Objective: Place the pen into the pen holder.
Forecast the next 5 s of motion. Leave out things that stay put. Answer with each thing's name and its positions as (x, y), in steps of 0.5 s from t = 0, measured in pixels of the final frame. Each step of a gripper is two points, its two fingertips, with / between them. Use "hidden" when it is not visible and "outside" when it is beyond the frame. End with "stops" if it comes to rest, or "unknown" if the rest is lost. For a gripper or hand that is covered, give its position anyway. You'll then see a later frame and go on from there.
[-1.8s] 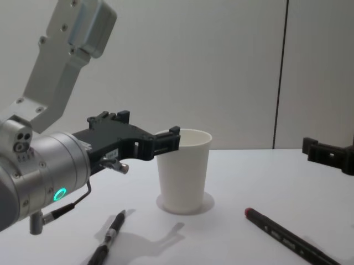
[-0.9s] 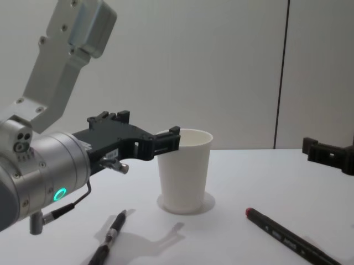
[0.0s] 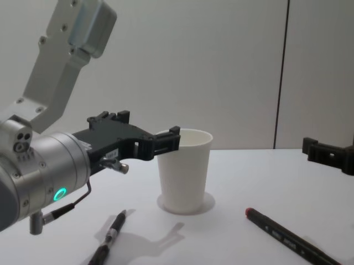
black marker with red ends: (293, 242) (293, 242) (293, 242) (293, 242) (293, 242) (293, 242) (293, 242) (293, 242) (292, 241) (291, 228) (289, 195)
right gripper: (305, 145)/(353, 139) (289, 151)/(340, 146) (274, 156)/(326, 153) (258, 166)/(311, 163) (243, 193)/(294, 186) (238, 214)/(288, 203) (246, 224)/(292, 211) (255, 228)/(285, 219) (262, 228)/(277, 222) (264, 213)/(274, 208) (262, 178)/(273, 172)

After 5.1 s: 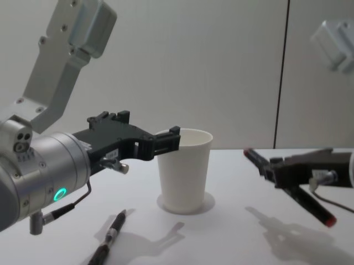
black marker with red ends: (289, 187) (283, 142) (258, 107) (233, 71) (208, 35) (191, 51) (179, 93) (179, 145) (185, 151) (191, 157) (195, 161)
right gripper: (262, 170)/(273, 164) (257, 124)/(269, 118) (234, 86)/(247, 80) (212, 49)/(224, 42) (189, 11)/(202, 4) (173, 31)/(185, 24) (159, 48)/(172, 41) (153, 54)/(173, 46) (156, 52)/(186, 41) (160, 50)/(198, 37) (178, 47)/(225, 31)

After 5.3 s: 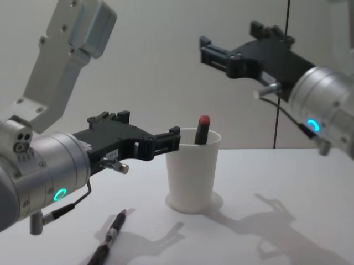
left gripper: (126, 116)/(177, 134) (126, 116)/(177, 134) (126, 116)/(177, 134) (126, 116)/(177, 134) (124, 119)/(175, 136) (109, 132)/(160, 149) (86, 155)/(140, 171) (75, 187)/(131, 202) (69, 218)/(127, 233) (73, 240)/(130, 255) (77, 247)/(126, 260)
right gripper: (202, 43)/(253, 28) (243, 45)/(301, 31) (274, 55)/(333, 42) (301, 68)/(353, 56) (311, 76)/(353, 64) (315, 79)/(353, 67) stops

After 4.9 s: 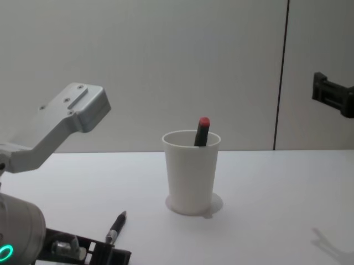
black ballpoint pen: (105, 245) (104, 245) (102, 245) (101, 245) (98, 244) (96, 238) (88, 207) (78, 154) (89, 102) (108, 55) (134, 30)
left gripper: (76, 247)/(128, 260) (81, 247)/(121, 258) (87, 248)/(115, 255) (91, 248)/(109, 253) (94, 247)/(104, 251) (92, 241)/(101, 245) (85, 208)/(95, 212) (71, 156)/(84, 160) (80, 105)/(93, 109) (97, 59)/(110, 63) (127, 26)/(141, 31)

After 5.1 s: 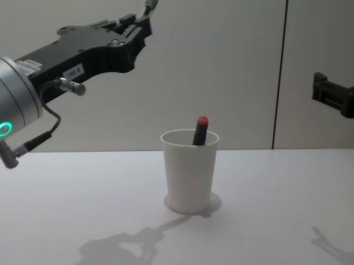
black ballpoint pen: (139, 25) (172, 21) (198, 38) (205, 47) (207, 51) stops
left gripper: (133, 19)/(148, 25) (166, 11)/(181, 19) (195, 22)/(208, 33) (204, 30)/(216, 43) (206, 33)/(218, 47) stops
right gripper: (316, 79)/(353, 68) (316, 79)/(353, 68) (316, 79)/(353, 68) (316, 80)/(353, 68) (309, 83)/(353, 70) (291, 84)/(350, 69) (281, 64)/(336, 53) (277, 34)/(329, 31) (256, 18)/(307, 19) (232, 4)/(285, 4) (230, 1)/(271, 1)

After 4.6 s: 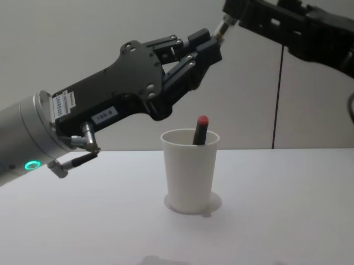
black ballpoint pen: (208, 52) (208, 52) (208, 52) (217, 51) (249, 45) (248, 43) (251, 42) (265, 45) (281, 49) (274, 52) (245, 59)
left gripper: (207, 34)/(218, 49) (207, 34)/(218, 49) (207, 34)/(218, 49) (207, 34)/(219, 49) (207, 33)/(222, 51) (204, 27)/(231, 60) (199, 25)/(234, 66) stops
right gripper: (227, 1)/(280, 1) (231, 0)/(268, 0) (237, 0)/(258, 0) (245, 0)/(257, 0) (252, 0)/(263, 0) (252, 0)/(263, 0) (254, 0)/(265, 0) (264, 0)/(276, 0) (274, 1)/(287, 0) (265, 9)/(280, 7) (236, 25)/(252, 22)

